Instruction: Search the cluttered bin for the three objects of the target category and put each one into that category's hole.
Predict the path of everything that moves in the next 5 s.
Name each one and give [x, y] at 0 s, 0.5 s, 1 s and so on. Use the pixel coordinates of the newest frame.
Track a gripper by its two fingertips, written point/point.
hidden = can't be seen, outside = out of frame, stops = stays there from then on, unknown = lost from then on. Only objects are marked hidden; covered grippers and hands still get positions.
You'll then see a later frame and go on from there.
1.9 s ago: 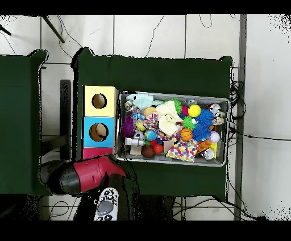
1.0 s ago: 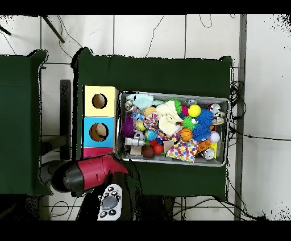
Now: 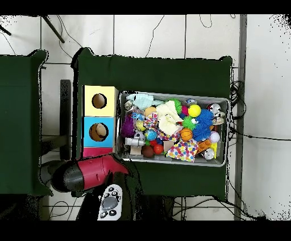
small yellow toy: hidden hidden hidden hidden [97, 154] [99, 152] [102, 151] hidden hidden hidden [98, 161]
robot gripper: [95, 164]/[103, 158] [93, 163]/[101, 157] [91, 163]/[100, 157] [91, 162]/[100, 156] [93, 158]/[102, 154] [94, 156]/[103, 152] [94, 155]/[109, 152] [91, 160]/[107, 156] [93, 161]/[109, 157] [96, 152]/[112, 148] [119, 137]/[134, 133]

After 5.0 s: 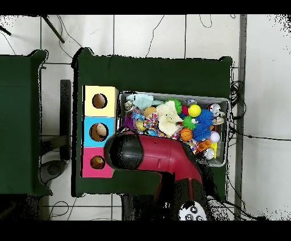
robot gripper: [119, 137]/[134, 133] [136, 137]/[150, 133] [140, 142]/[154, 137] [153, 148]/[165, 144] [165, 149]/[176, 145] [171, 142]/[181, 136] [180, 138]/[189, 132] [199, 132]/[207, 125] [203, 124]/[211, 117] [199, 127]/[206, 120] [195, 127]/[201, 119]

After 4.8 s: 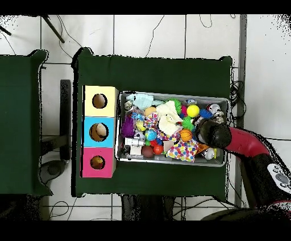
yellow ball: [193, 111] [192, 111] [190, 110] [188, 110] [186, 110] [184, 111] stops
mini basketball: [186, 136] [186, 136] hidden hidden hidden hidden hidden [182, 141] [181, 137] [178, 132] [176, 131]
green spiky ball with eyes: [188, 123] [188, 123] hidden [181, 128] [180, 129] [179, 131] [177, 132] [175, 132] [171, 134] [174, 137] [183, 137]
blue spiky ball: [205, 117] [204, 117] [199, 118] [194, 119] [191, 120] [188, 121] [186, 122] stops
cream cloth: [168, 118] [168, 118] [167, 118] [165, 116] [163, 116] [163, 116] [162, 116] [161, 116] [158, 116] [155, 116] [153, 116]
crumpled dotted cloth: [167, 135] [167, 135] [167, 135] [165, 135] hidden hidden hidden hidden hidden hidden [158, 137]
crushed metal can: [218, 119] [218, 118] [214, 119] [210, 119] [206, 118] [204, 117] stops
robot gripper: [196, 127]/[202, 120] [193, 126]/[200, 118] [183, 126]/[190, 119] [171, 129]/[178, 122] [165, 132]/[173, 126] [164, 135]/[172, 129] [161, 136]/[169, 131] [157, 138]/[165, 132] [152, 140]/[160, 134] [143, 143]/[151, 137] [131, 151]/[140, 145]

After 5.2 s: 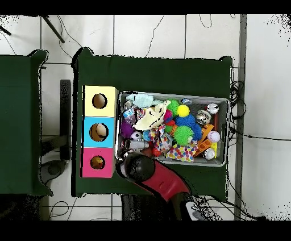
blue spiky ball: [194, 132] [194, 132] [194, 132] [194, 132] [194, 132] [194, 132] [194, 132] [194, 132] [195, 129] [193, 121] [193, 120]
polka-dot cloth: [182, 152] [182, 152] [182, 152] [181, 151] [181, 151] [180, 151] [179, 151] [180, 150] [186, 148] [200, 141] [204, 133]
crushed metal can: [204, 117] [204, 117] [204, 117] [204, 117] [203, 117] [201, 116] [201, 116] [201, 116] [201, 115] [200, 112] [195, 108]
robot gripper: [127, 156]/[135, 150] [150, 156]/[158, 150] [176, 152]/[184, 146] [189, 152]/[196, 147] [190, 150]/[197, 145] [186, 150]/[194, 144] [184, 149]/[191, 144] [184, 148]/[191, 143] [192, 143]/[199, 137] [202, 131]/[209, 125] [204, 124]/[211, 117]

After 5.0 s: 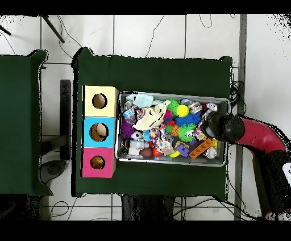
mini basketball: [175, 130] [174, 131] [174, 131] [174, 131] [174, 131] [174, 131] [174, 131] [172, 127] [171, 127] [169, 130] [169, 136]
blue spiky ball: [193, 120] [194, 121] [194, 121] [199, 121] stops
polka-dot cloth: [204, 133] [207, 135] [207, 136] [207, 136] [208, 134] [209, 134] [209, 135] [209, 136] [210, 138] stops
crumpled dotted cloth: [158, 138] [158, 138] [158, 138] [158, 138] [158, 138] [158, 138] [158, 138] [158, 136] [157, 134] [155, 133] [153, 131]
robot gripper: [204, 124]/[211, 117] [204, 125]/[211, 117] [203, 127]/[211, 118] [193, 136]/[202, 124] [186, 135]/[195, 122] [182, 139]/[191, 126] [176, 144]/[185, 132] [168, 144]/[177, 134] [164, 144]/[174, 134] [157, 146]/[167, 137] [146, 149]/[156, 141]

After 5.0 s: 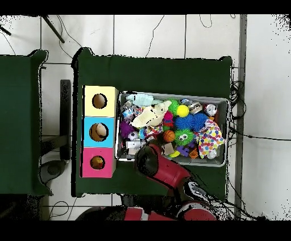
crumpled dotted cloth: [153, 131] [154, 131] [154, 132] [155, 134] [157, 139] [157, 139] [157, 139] [157, 141] [157, 142] stops
robot gripper: [146, 149]/[156, 141] [144, 150]/[154, 142] [143, 149]/[153, 143] [150, 148]/[161, 143] [168, 148]/[178, 143] [179, 131]/[189, 126] [175, 116]/[186, 111] [161, 112]/[172, 108] [153, 113]/[164, 109] [151, 115]/[162, 112] [148, 118]/[159, 115]

